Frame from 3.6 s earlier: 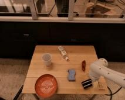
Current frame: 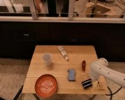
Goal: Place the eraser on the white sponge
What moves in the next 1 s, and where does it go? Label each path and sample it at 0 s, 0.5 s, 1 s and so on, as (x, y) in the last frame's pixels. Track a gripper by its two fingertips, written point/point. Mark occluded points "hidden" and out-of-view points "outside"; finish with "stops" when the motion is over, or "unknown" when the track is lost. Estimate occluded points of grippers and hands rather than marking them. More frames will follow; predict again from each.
robot's right gripper: (94, 88)/(87, 76) (92, 85)/(89, 79) (90, 82)/(89, 81)

